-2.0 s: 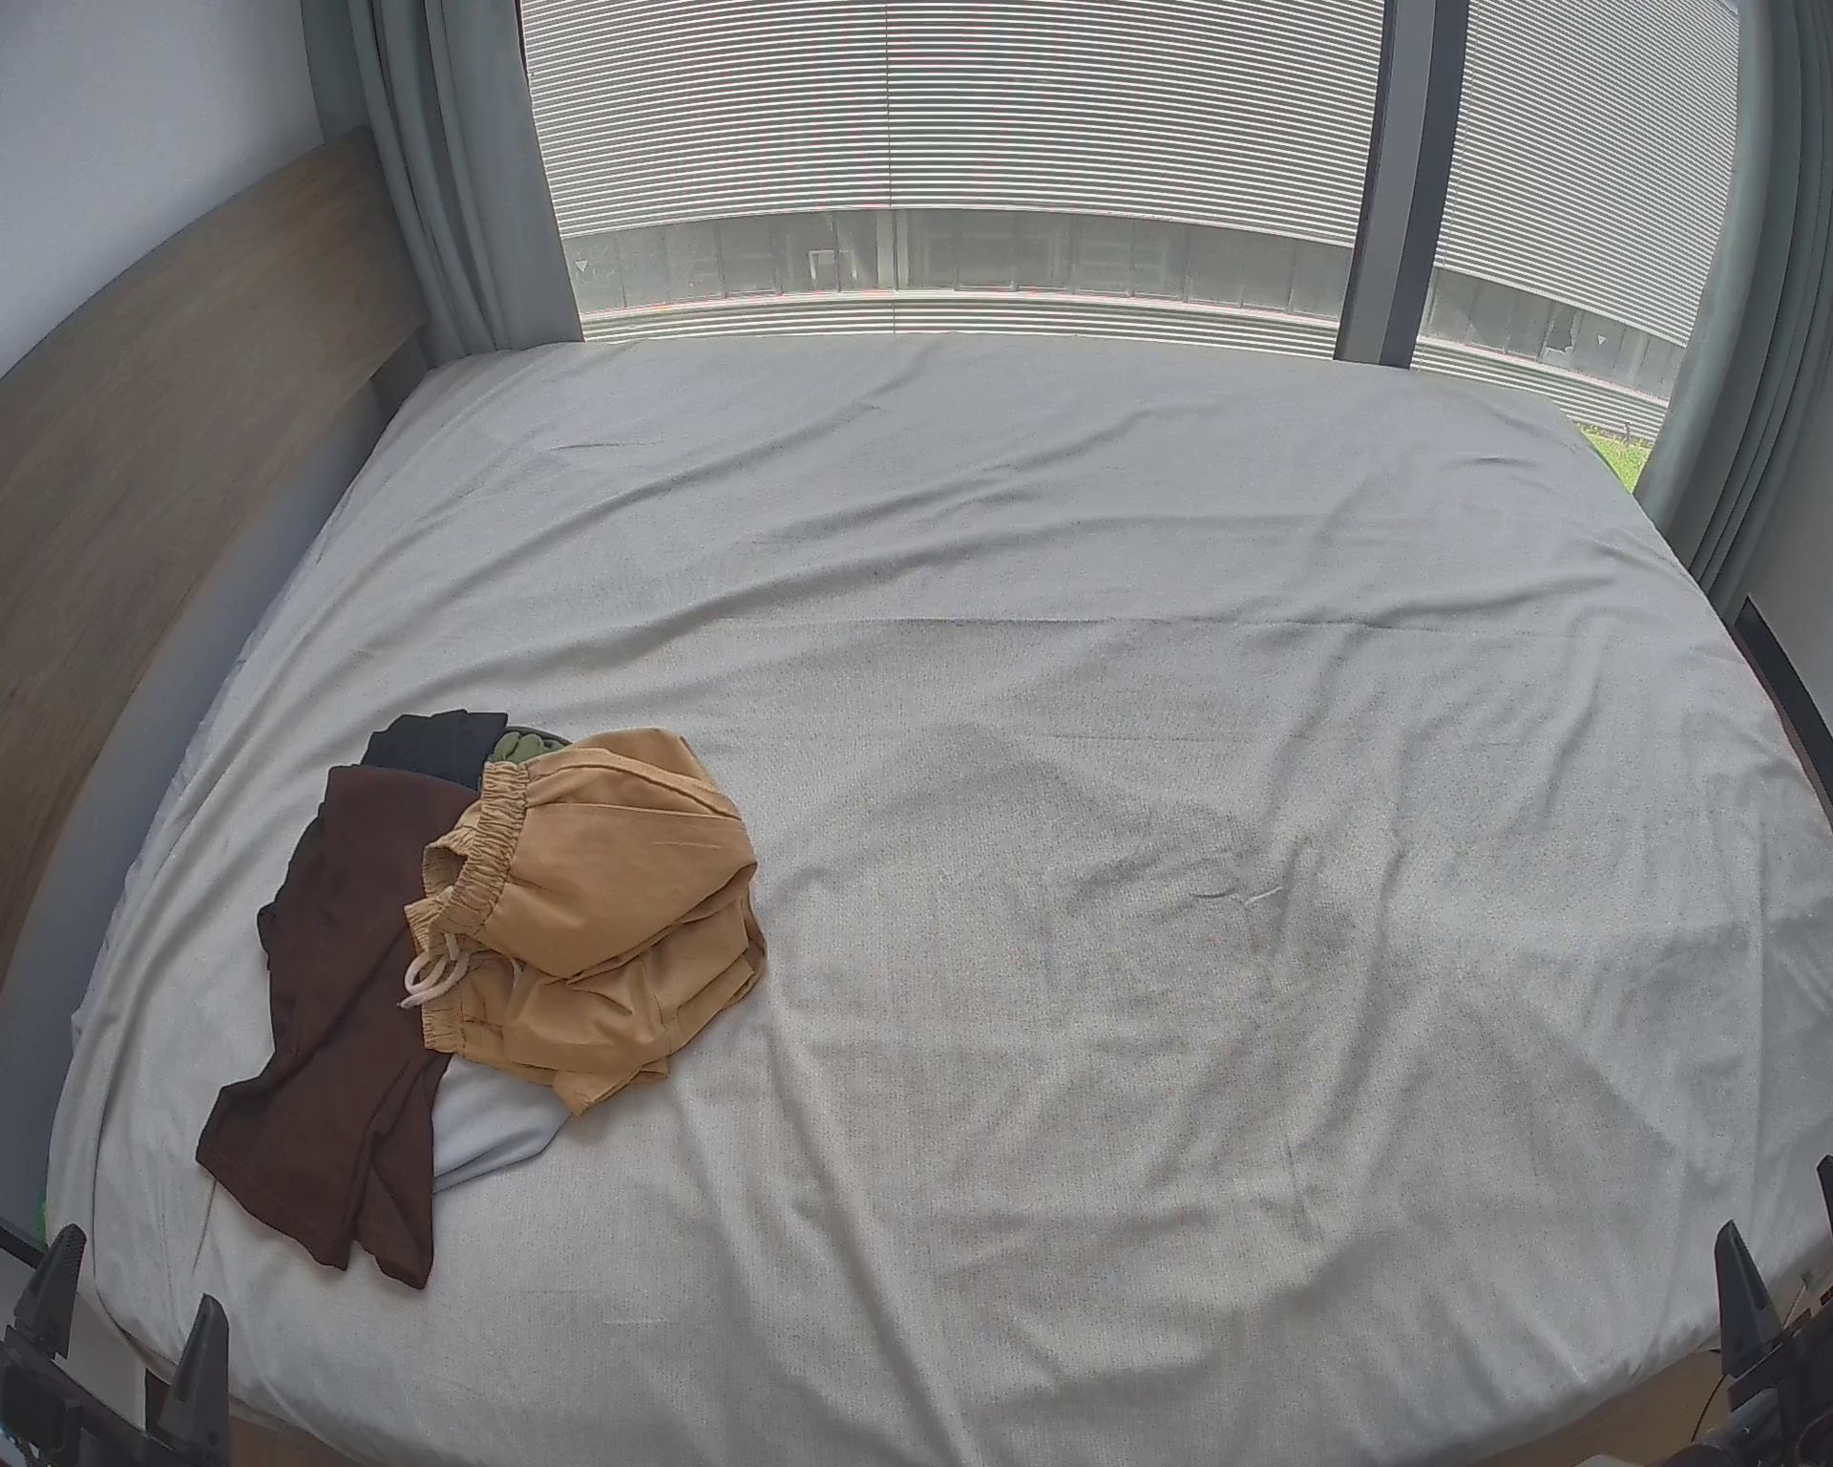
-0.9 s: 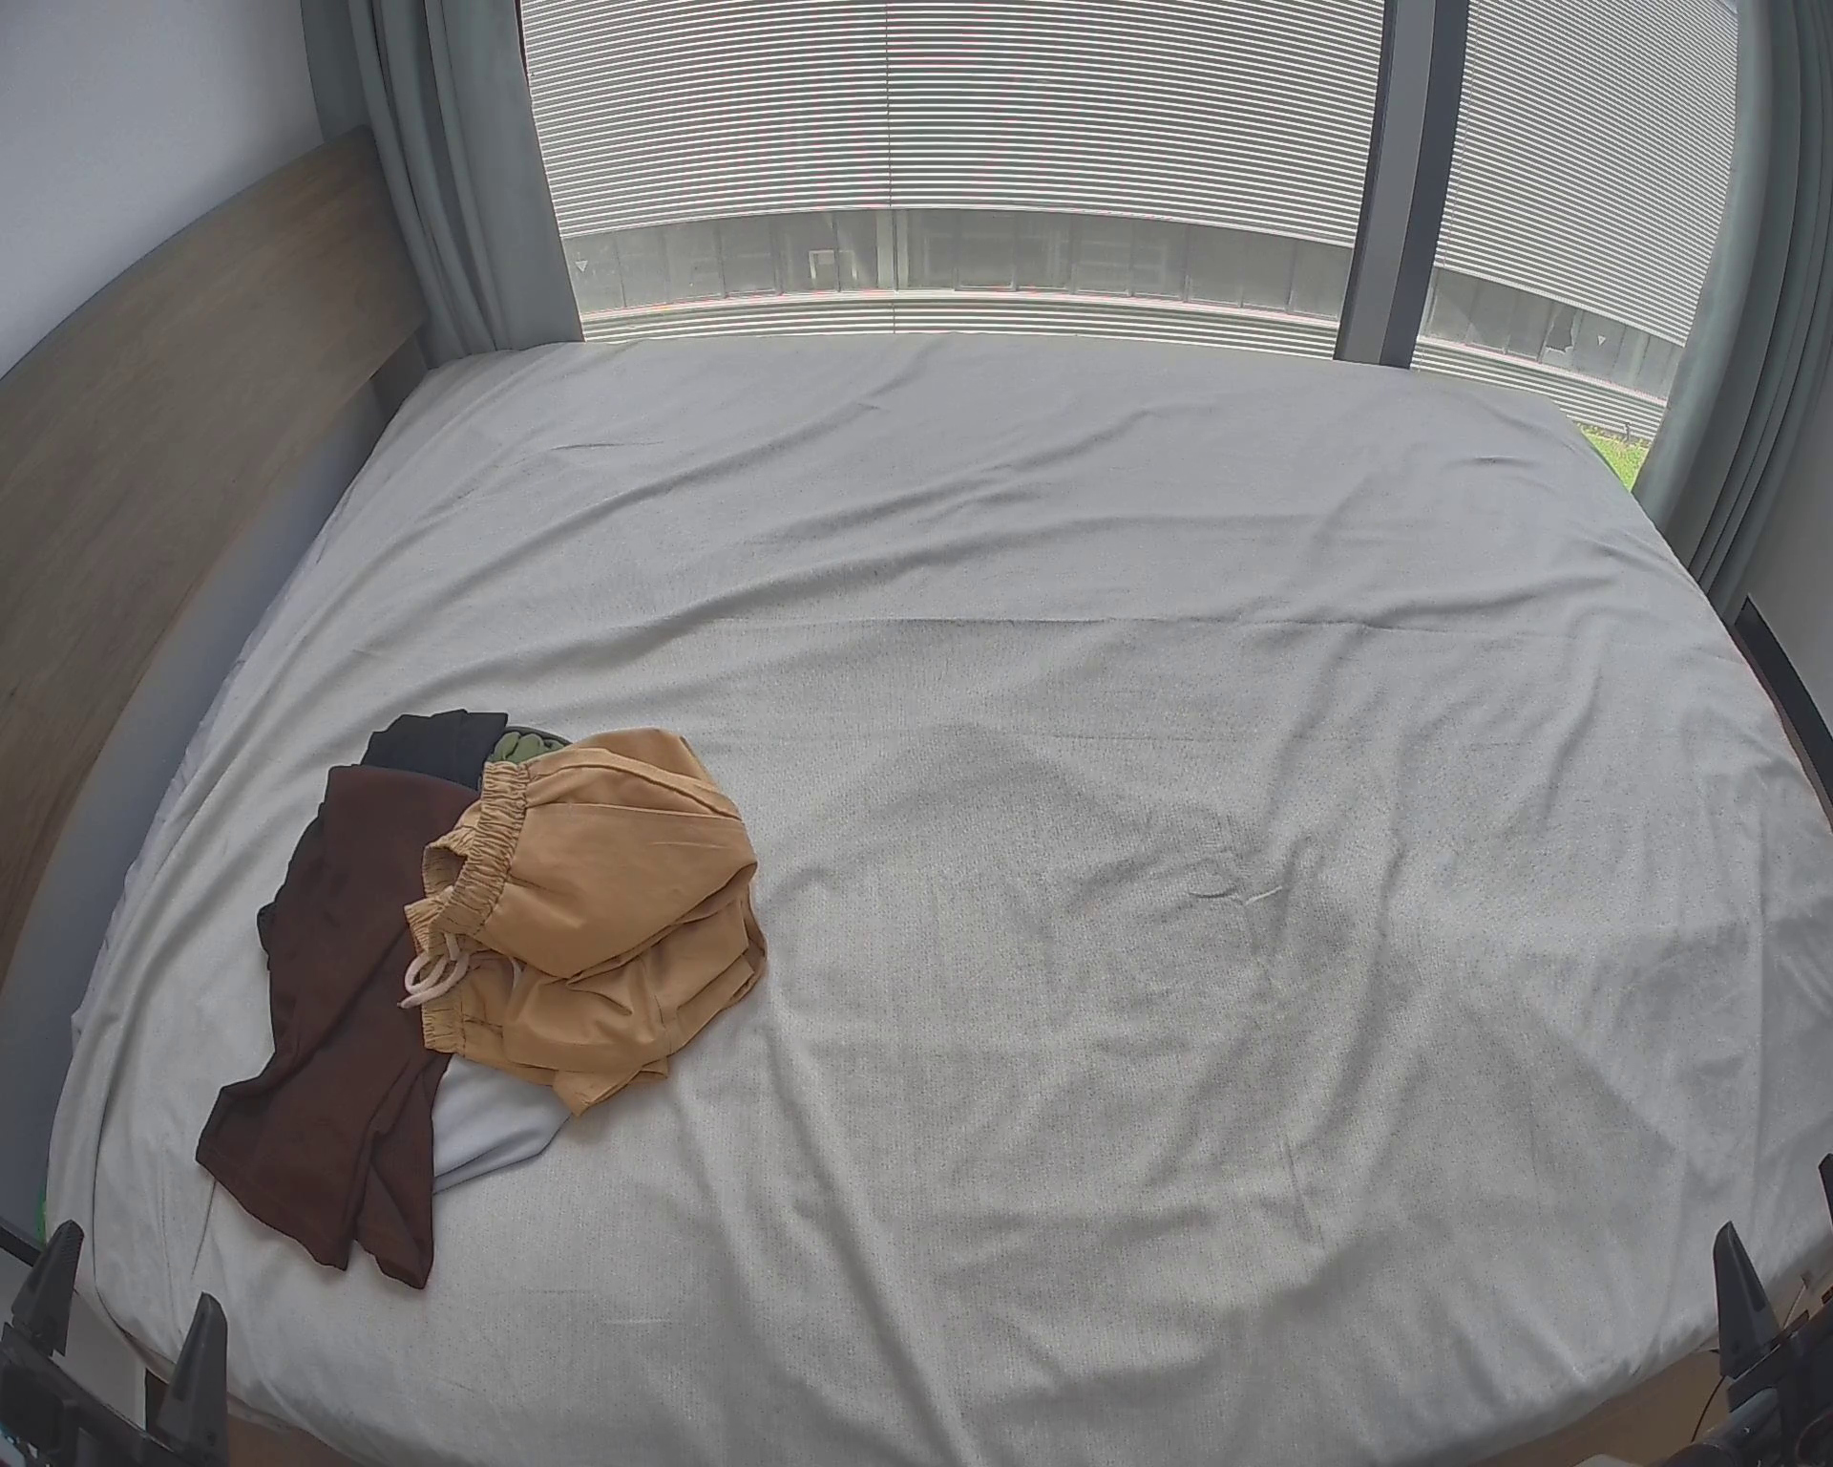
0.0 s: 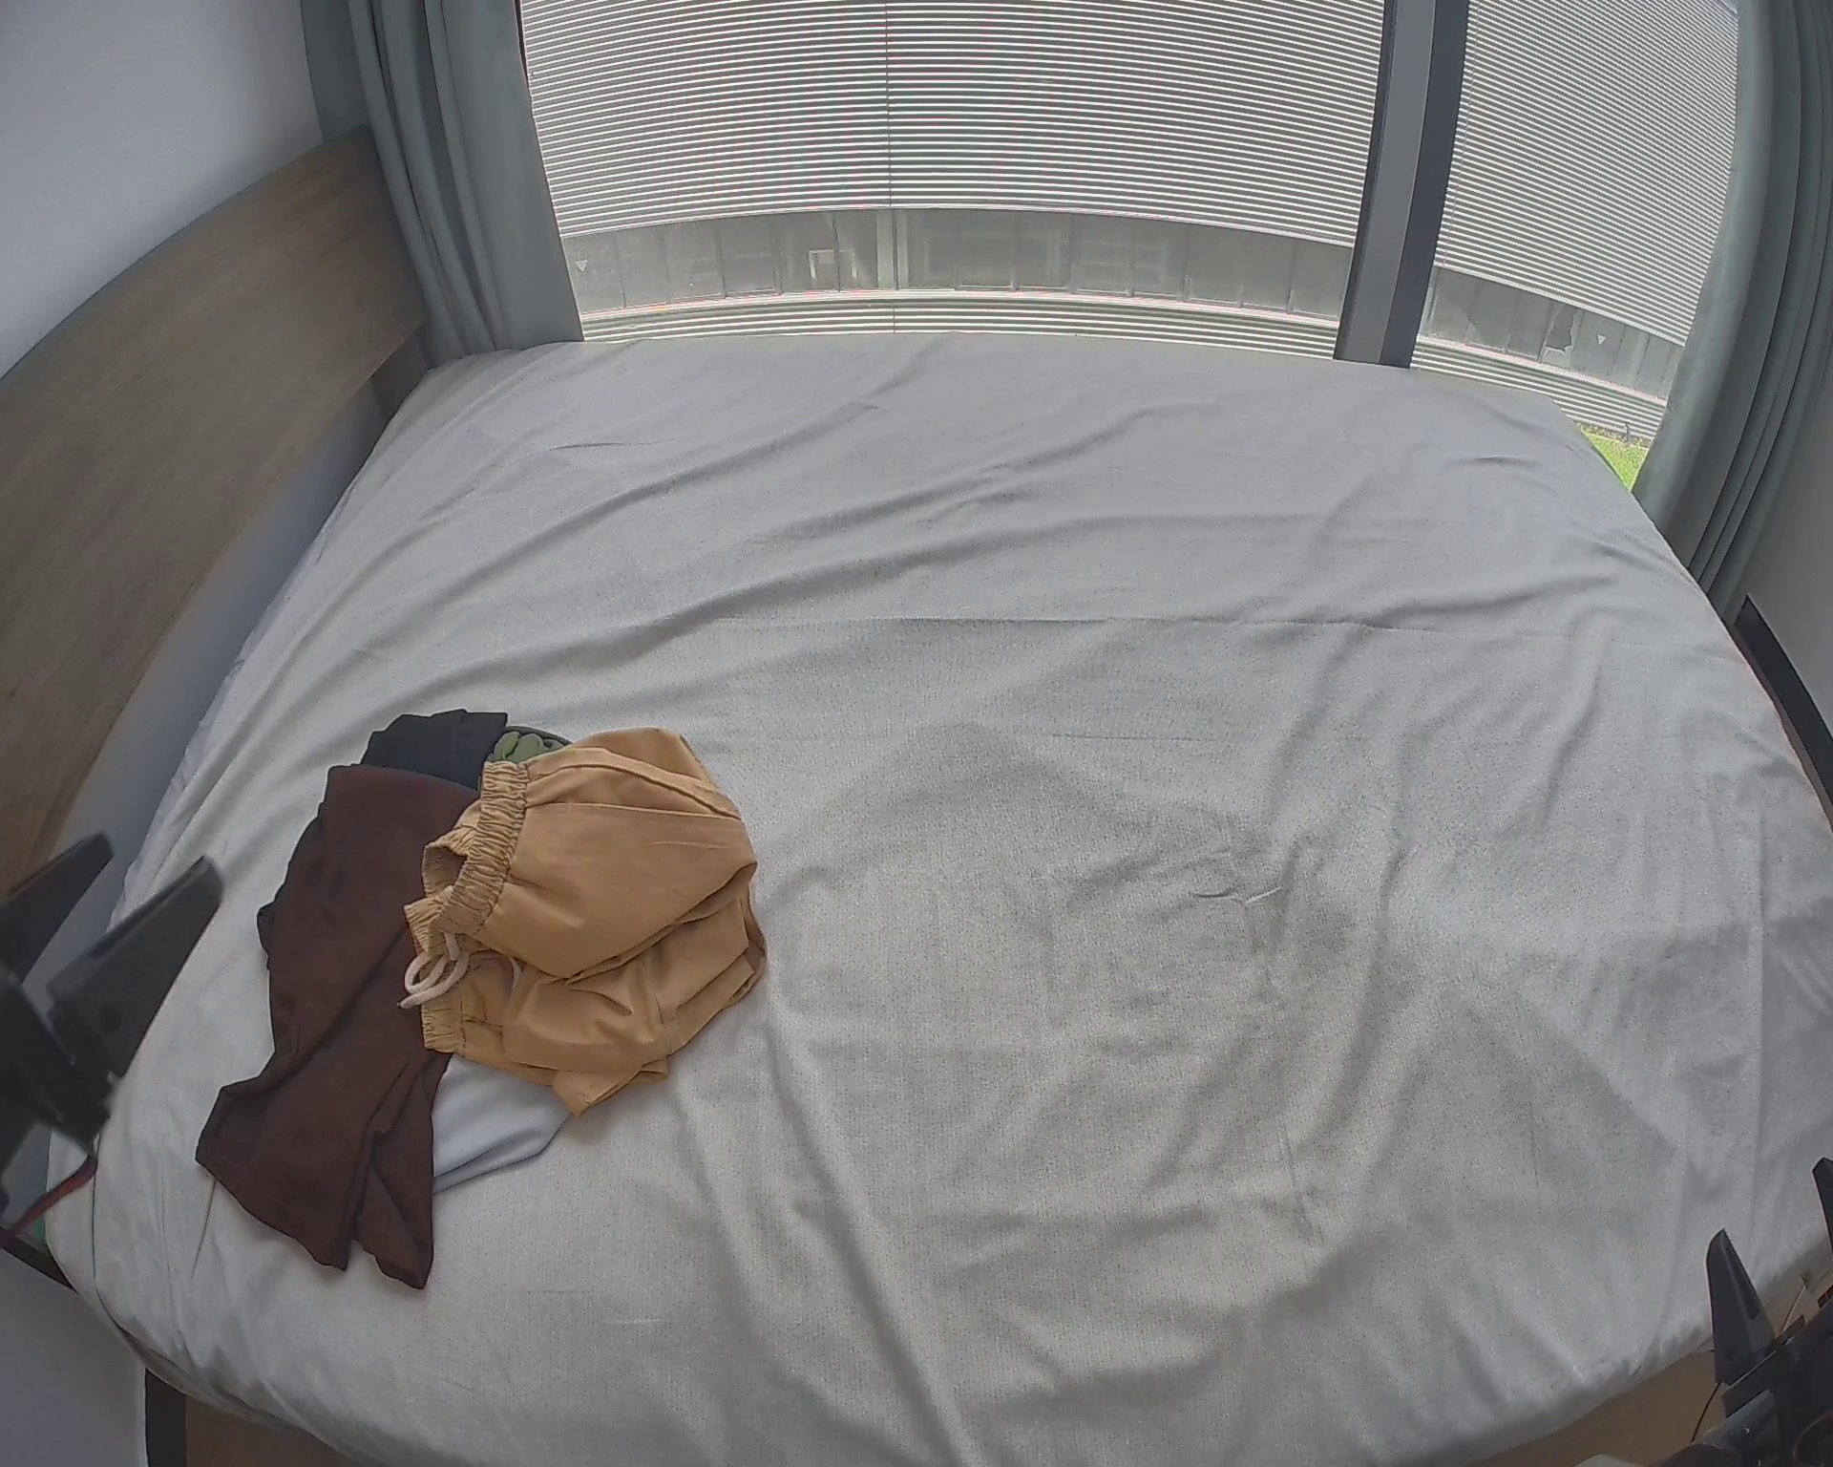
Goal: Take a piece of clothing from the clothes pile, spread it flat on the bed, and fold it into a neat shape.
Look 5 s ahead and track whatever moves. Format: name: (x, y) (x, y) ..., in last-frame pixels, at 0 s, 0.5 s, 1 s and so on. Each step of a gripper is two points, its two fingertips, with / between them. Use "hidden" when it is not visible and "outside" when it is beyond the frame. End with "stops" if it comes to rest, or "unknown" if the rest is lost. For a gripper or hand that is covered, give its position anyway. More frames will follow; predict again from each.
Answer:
robot's left gripper: (102, 843)/(202, 875) (268, 807)/(386, 818) (321, 835)/(432, 817) (368, 815)/(473, 788) (423, 808)/(521, 773) (478, 809)/(574, 772) (523, 803)/(616, 762) (555, 792)/(613, 767) (588, 765)/(593, 761) (590, 753)/(595, 748) (613, 750)/(617, 744)

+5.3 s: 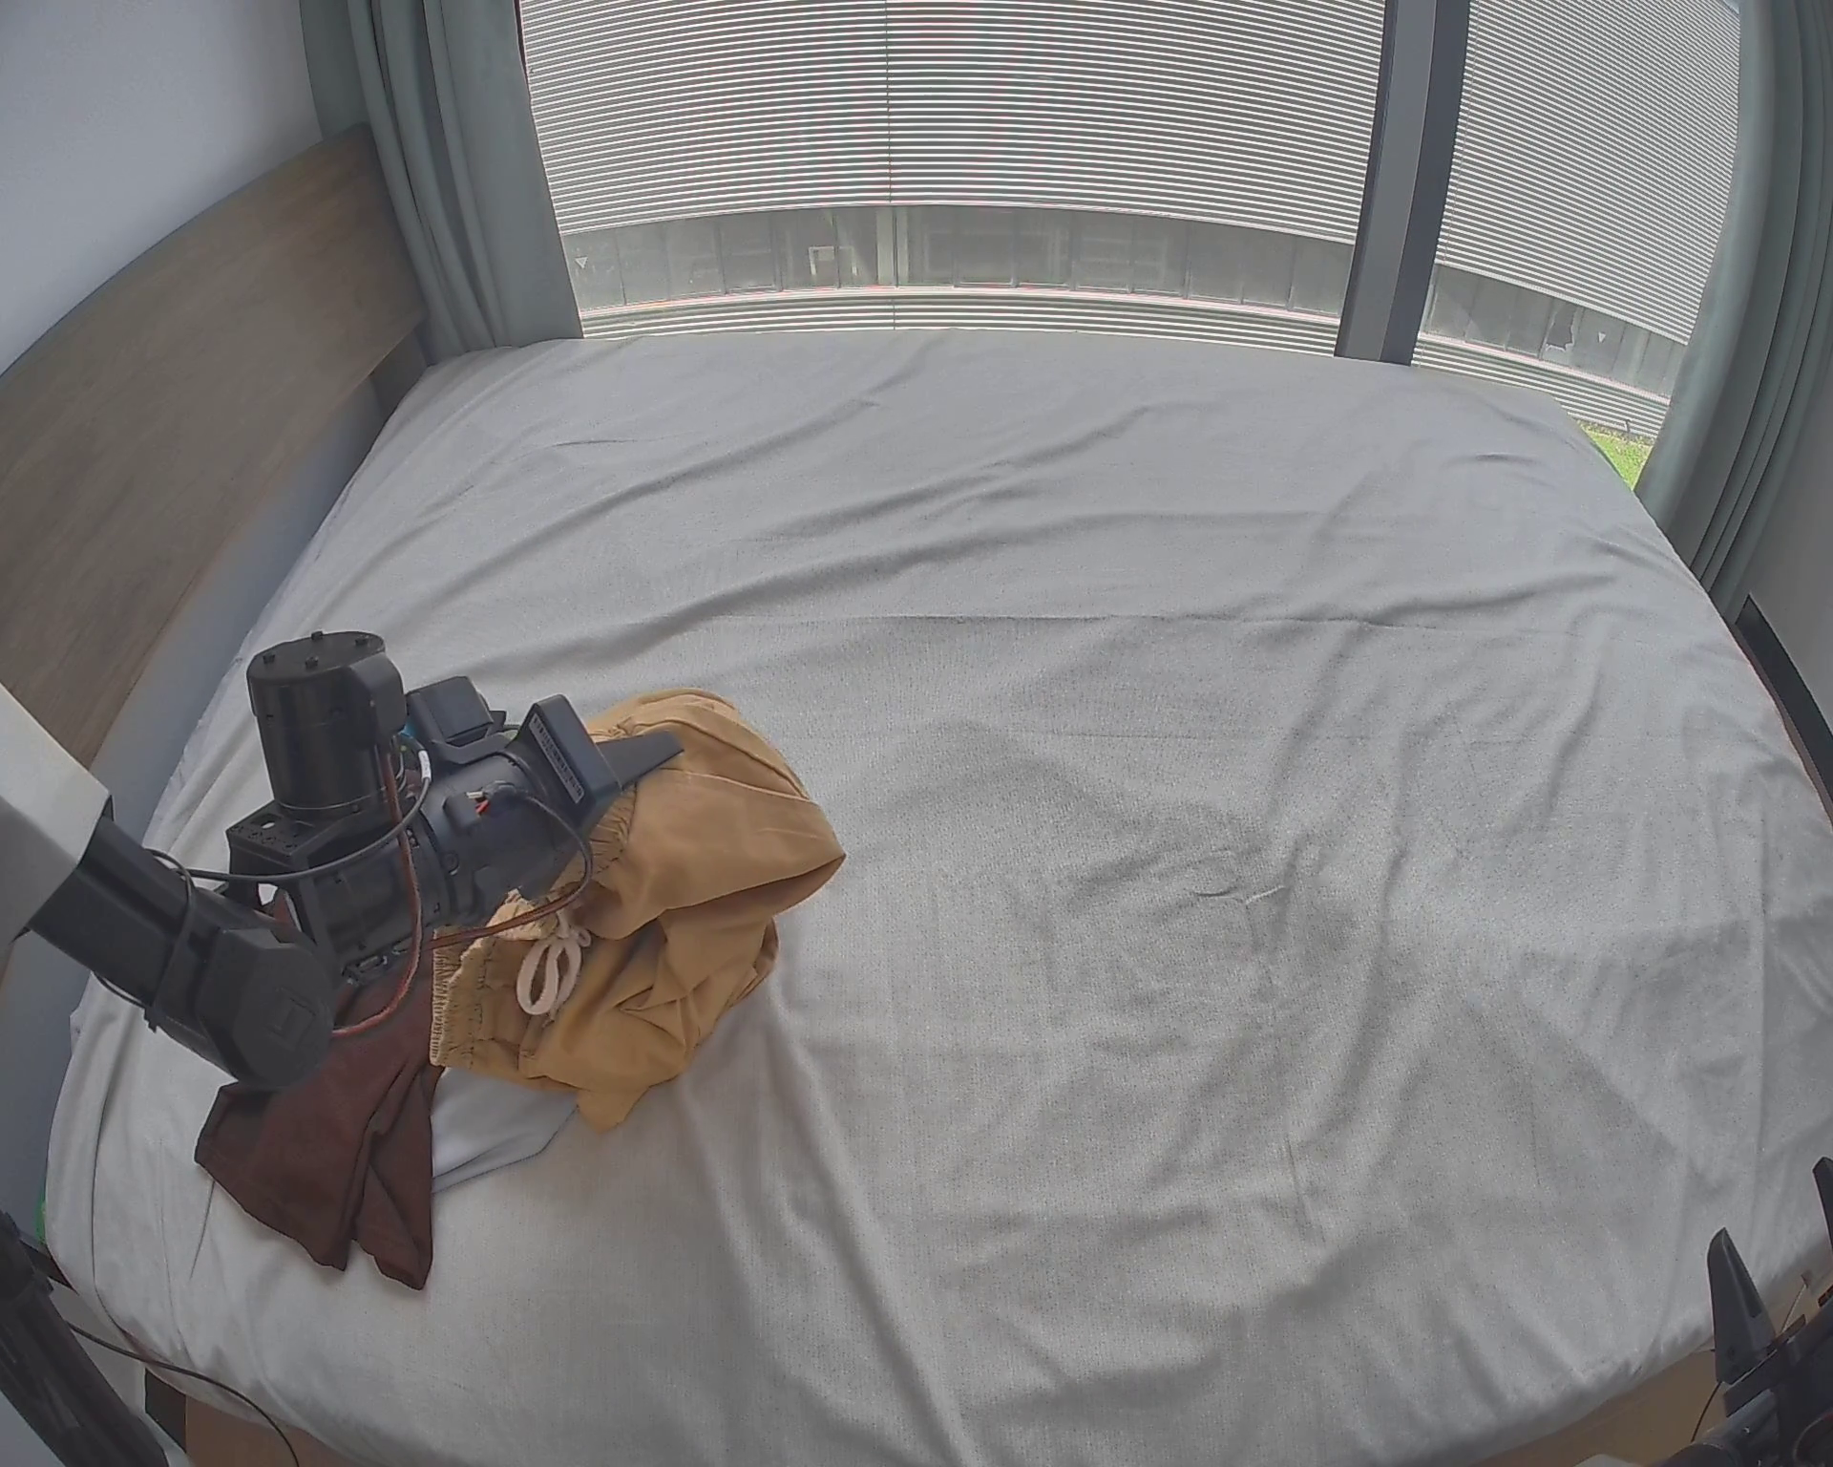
tan drawstring shorts: (630, 905) (716, 876) (802, 846) (872, 835) (932, 838) (1005, 842) (1138, 868) (1210, 923) (1090, 963) (969, 979) (902, 994)
robot's left gripper: (669, 747)/(673, 741) (697, 618)/(697, 607) (683, 449)/(678, 436) (761, 416)/(755, 402) (866, 414)/(860, 398) (1071, 441)/(1065, 423) (1229, 400)/(1223, 380) (1281, 404)/(1273, 383) (1029, 569)/(1025, 556) (872, 608)/(870, 597) (785, 659)/(785, 651)

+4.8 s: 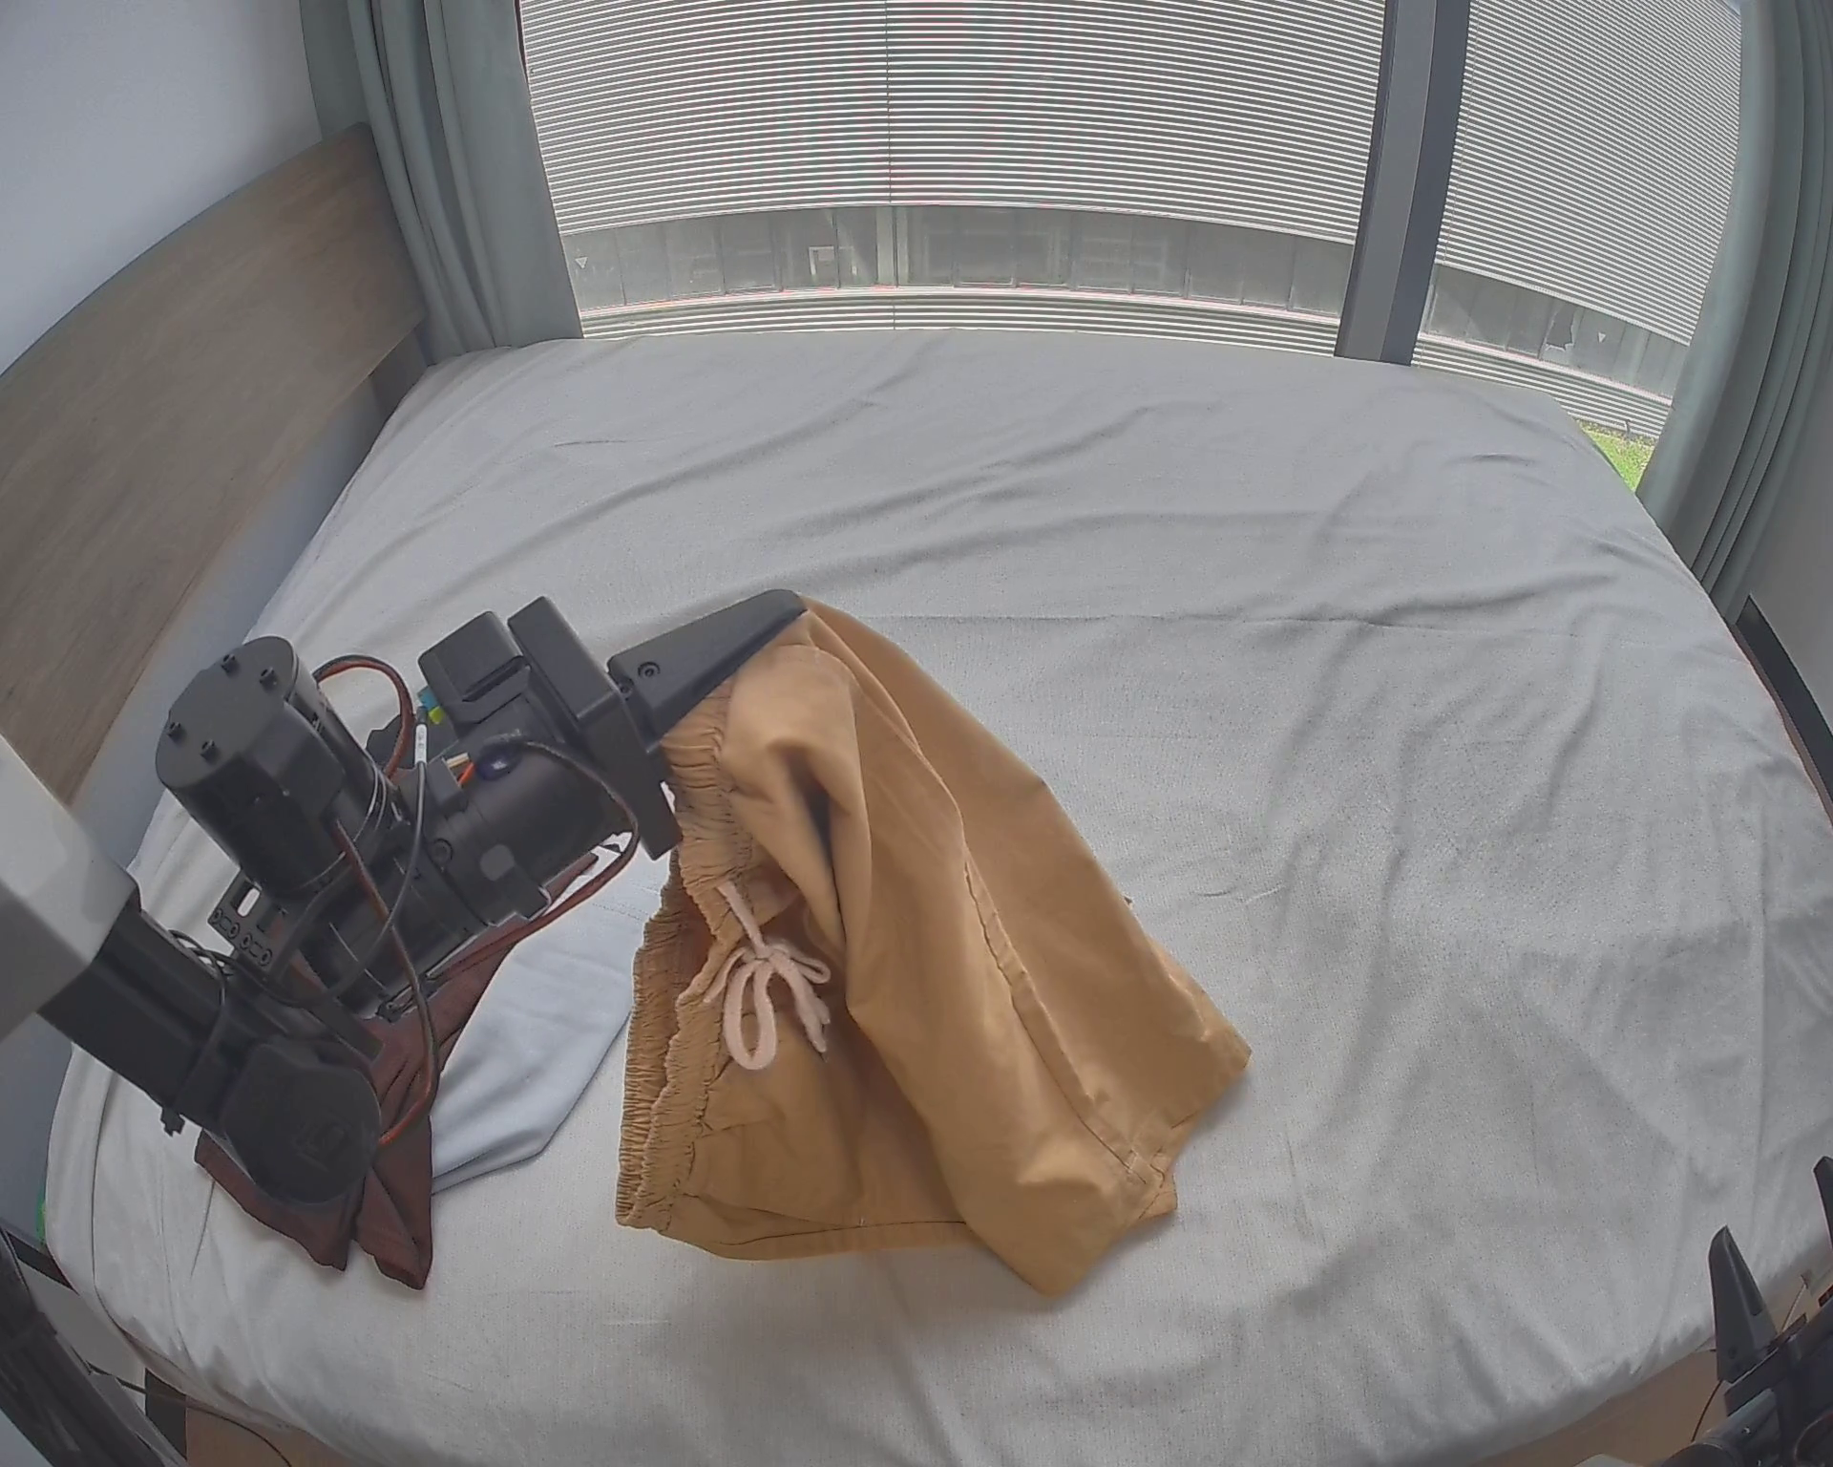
tan drawstring shorts: (905, 983) (897, 1011) (894, 1000) (892, 988) (886, 977) (877, 967) (870, 960) stops
robot's left gripper: (790, 610)/(789, 600) (797, 709)/(799, 701) (799, 708)/(800, 700) (776, 661)/(777, 652) (745, 581)/(744, 571) (743, 570)/(741, 560) (744, 576)/(743, 567) (730, 585)/(729, 576) (727, 588)/(726, 579) stops
robot's right gripper: (1729, 1223)/(1824, 1157) (1728, 1224)/(1823, 1157) outside (1806, 842)/outside (1480, 906)/(1554, 901) (1316, 956)/(1407, 959) (1211, 1024)/(1305, 1042) (1101, 1097)/(1196, 1120) (1055, 1137)/(1151, 1165) (1024, 1131)/(1121, 1163) (1000, 1106)/(1096, 1136)

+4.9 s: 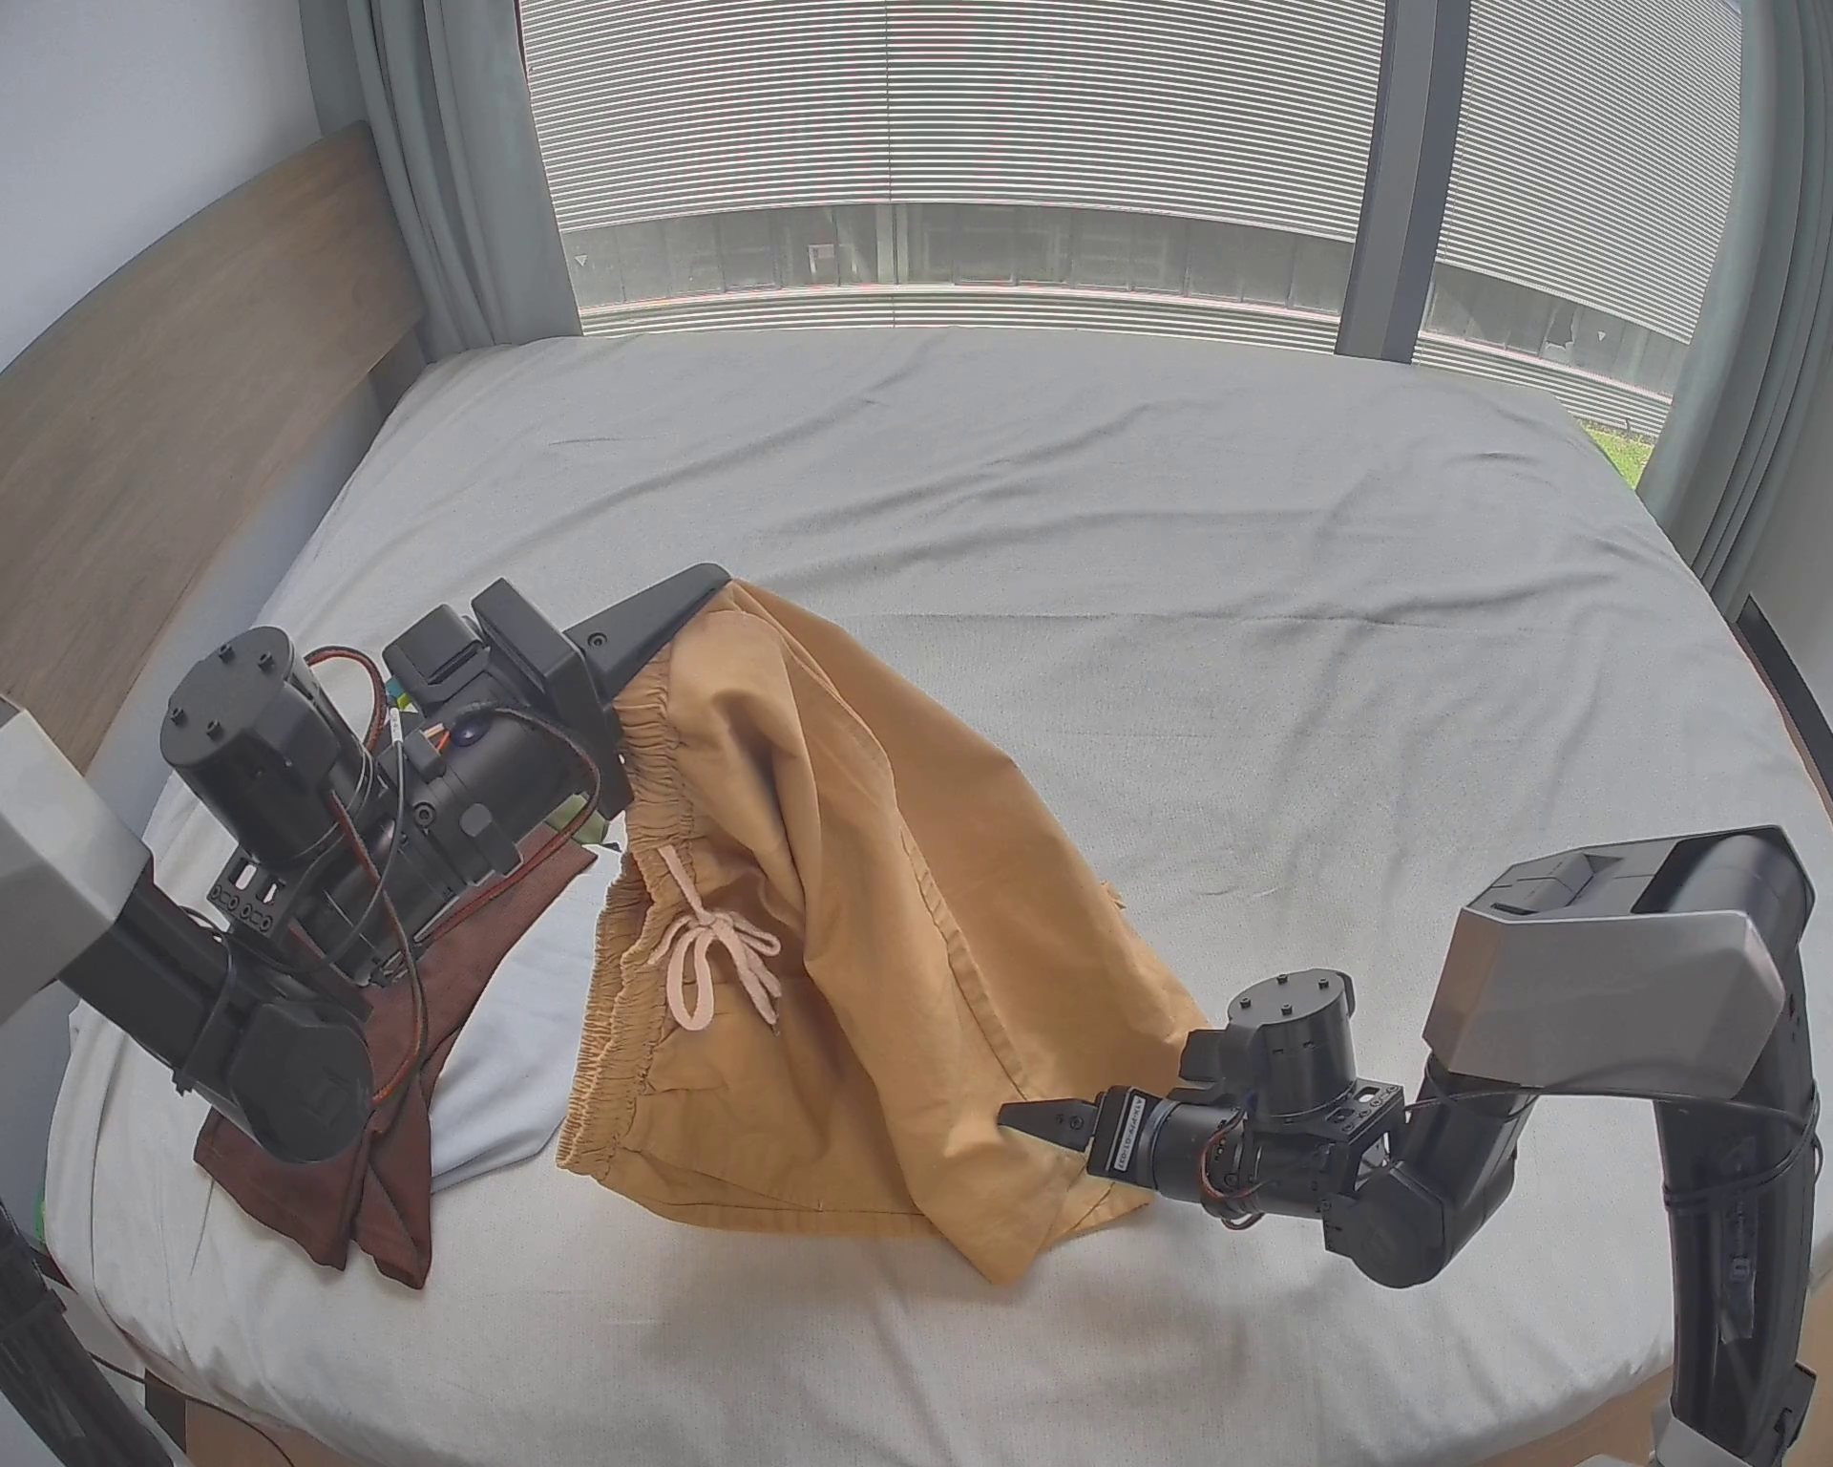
tan drawstring shorts: (856, 960) (853, 957) (851, 960) (852, 960) (853, 960) (851, 958) (848, 957) (848, 957) (856, 952) (891, 945) (914, 943)
robot's left gripper: (715, 582)/(714, 573) (709, 582)/(707, 572) (703, 589)/(702, 579) (700, 591)/(699, 582) (700, 590)/(699, 581) (698, 586)/(697, 577) (699, 586)/(698, 577) (699, 587)/(698, 578) (704, 590)/(704, 581) (684, 619)/(685, 611) (677, 642)/(678, 635)
robot's right gripper: (1007, 1106)/(1103, 1136) (983, 1089)/(1072, 1134) (982, 1058)/(1060, 1115) (980, 1084)/(1051, 1146) (981, 1066)/(1048, 1129) (976, 1066)/(1043, 1130) (976, 1032)/(1040, 1097) (1012, 1056)/(1016, 1059) (1080, 973)/(1083, 976) (1186, 844)/(1188, 848) (1257, 774)/(1258, 778)

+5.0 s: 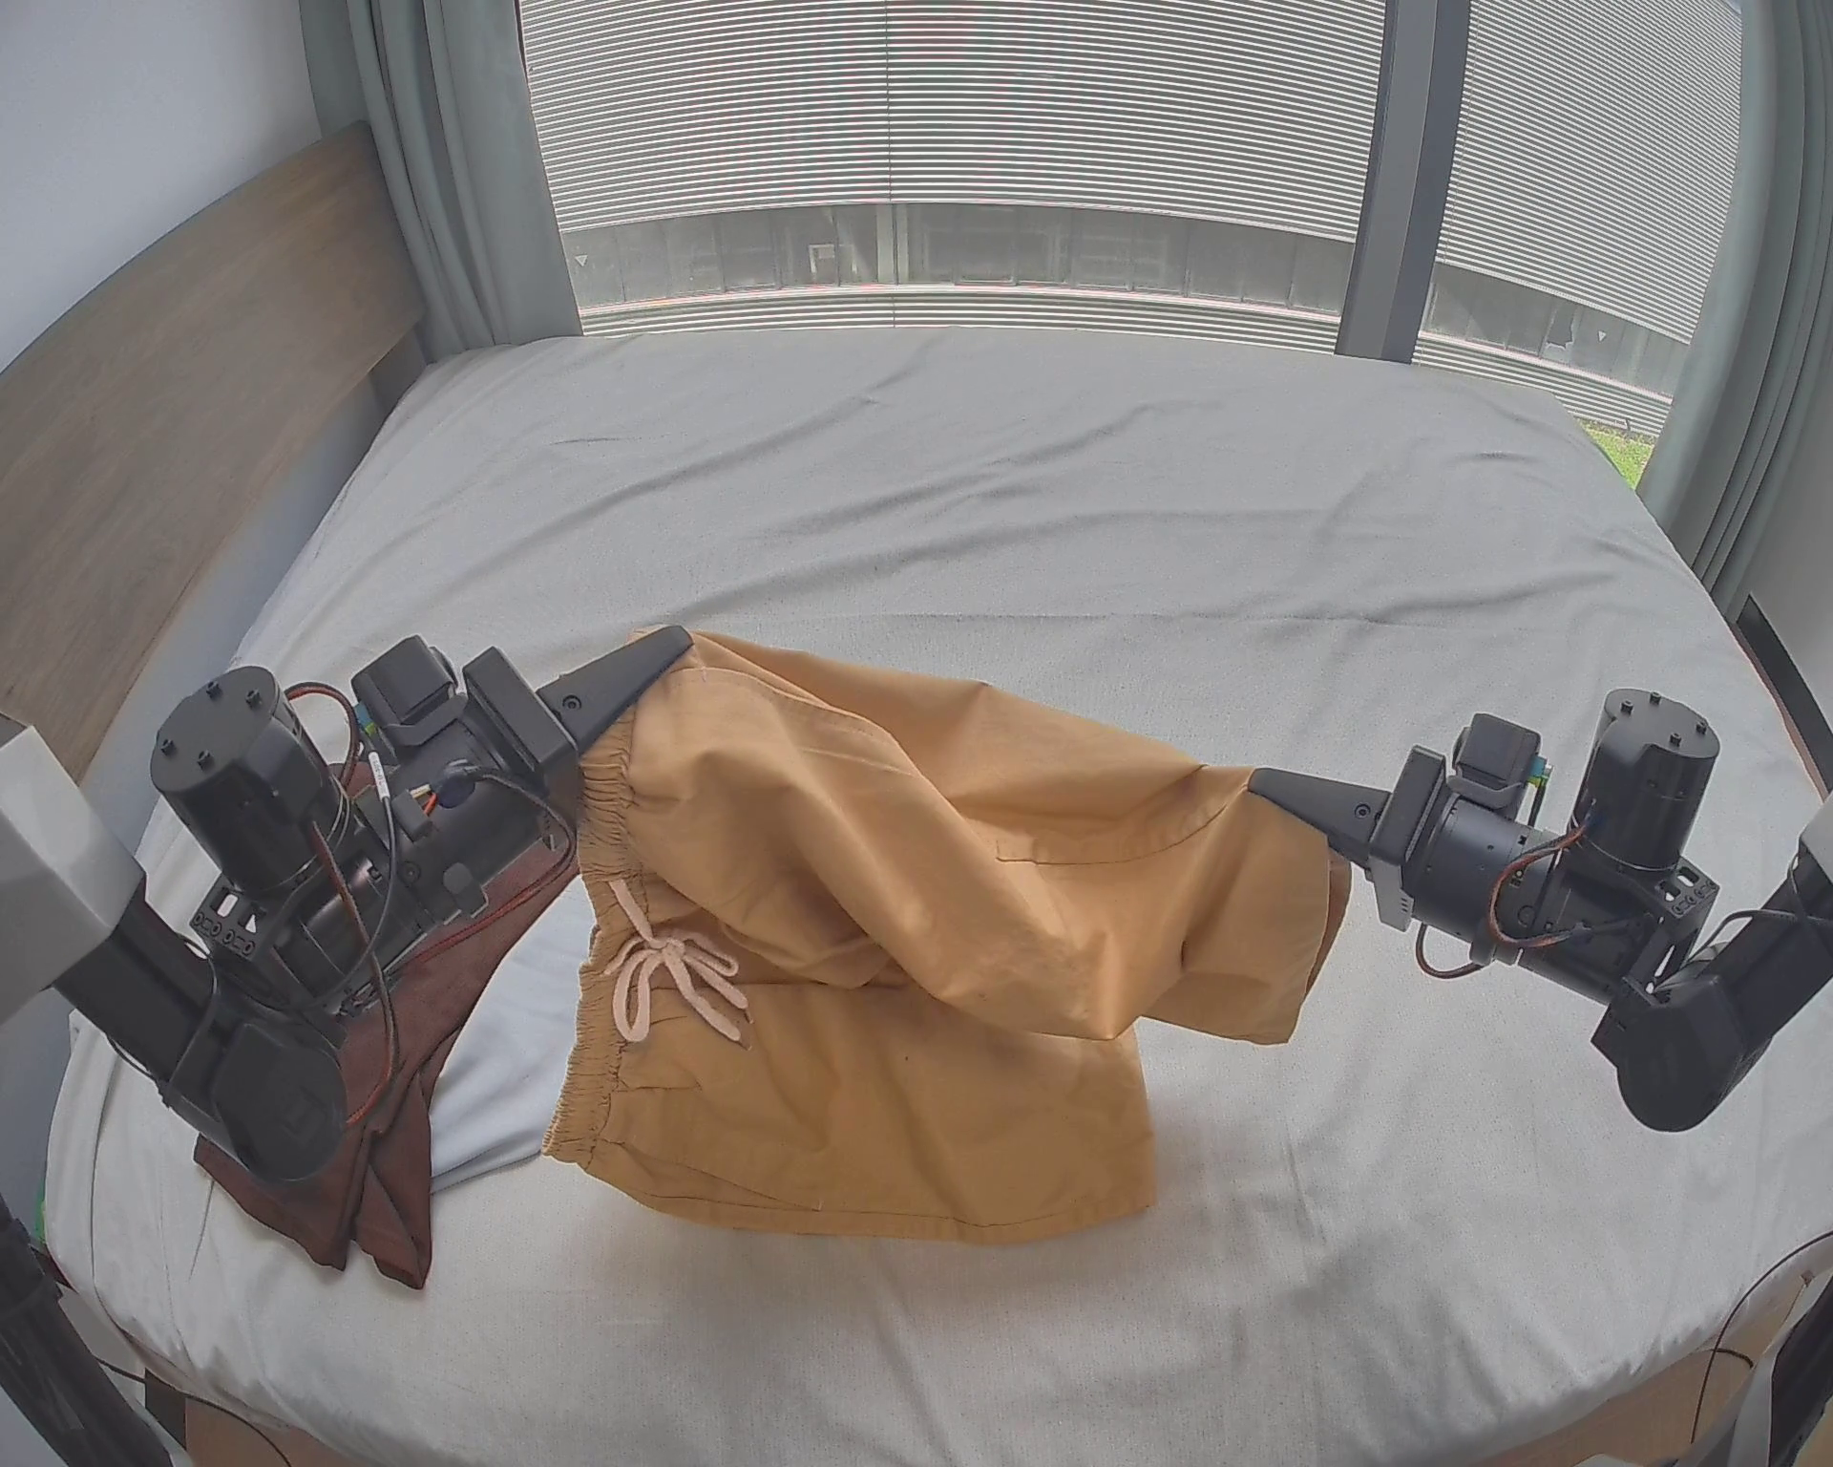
tan drawstring shorts: (914, 943) (922, 951) (931, 954) (943, 940) (955, 925) (962, 912) (963, 904) (964, 901) (953, 896) (922, 885) (897, 880)
robot's left gripper: (677, 642)/(678, 635) (672, 685)/(675, 679) (660, 711)/(664, 707) (662, 736)/(667, 733) (655, 731)/(659, 728) (627, 700)/(631, 697) (602, 670)/(605, 666) (599, 667)/(603, 664) (596, 663)/(600, 659) (577, 618)/(581, 615) (588, 610)/(591, 607)
robot's right gripper: (1257, 774)/(1258, 778) (1277, 753)/(1279, 758) (1313, 718)/(1315, 722) (1346, 688)/(1347, 692) (1383, 676)/(1384, 681) (1406, 670)/(1407, 674) (1412, 678)/(1413, 682) (1416, 678)/(1417, 683) (1420, 679)/(1421, 683) (1352, 654)/(1353, 658) (1309, 652)/(1311, 656)

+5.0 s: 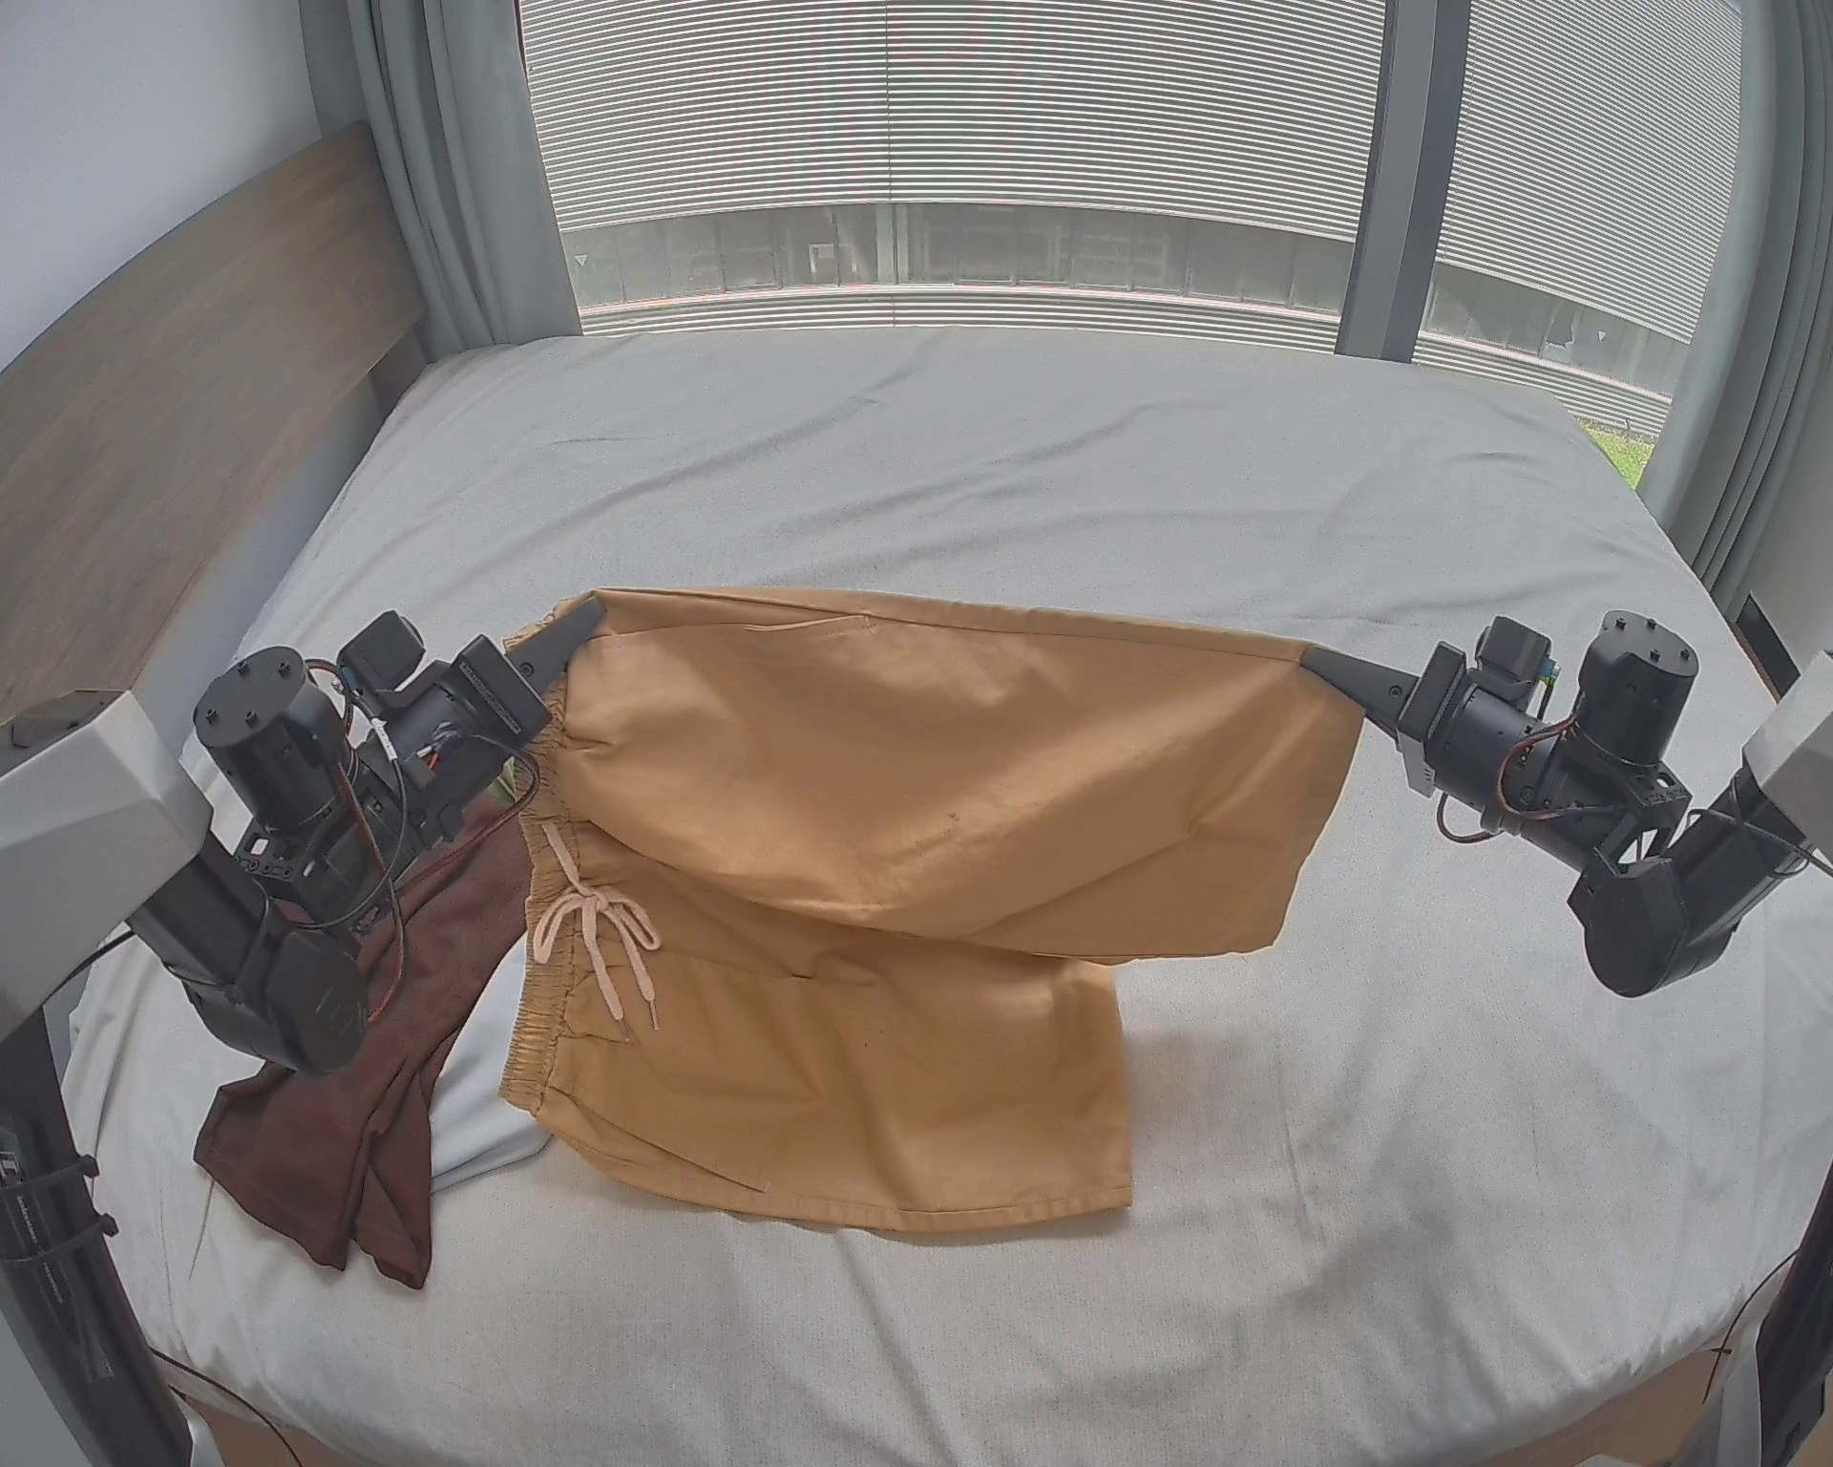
tan drawstring shorts: (897, 880) (891, 883) (879, 877) (867, 897) (855, 918) (845, 936) (847, 945) stops
robot's left gripper: (588, 610)/(591, 607) (601, 613)/(605, 610) (597, 603)/(601, 600) (602, 614)/(606, 611) (588, 618)/(613, 597) (576, 643)/(636, 592) (542, 718)/(603, 660) (529, 780)/(595, 720) (573, 783)/(643, 736) (612, 822)/(686, 779) (615, 826)/(689, 784)
robot's right gripper: (1309, 652)/(1311, 656) (1275, 645)/(1277, 648) (1238, 635)/(1240, 637) (1213, 632)/(1215, 634) (1209, 618)/(1217, 626) (1204, 650)/(1243, 688) (1188, 786)/(1236, 811) (1147, 899)/(1203, 914) (1089, 1004)/(1151, 1010) (1065, 1032)/(1129, 1035) (1089, 1044)/(1098, 1044)

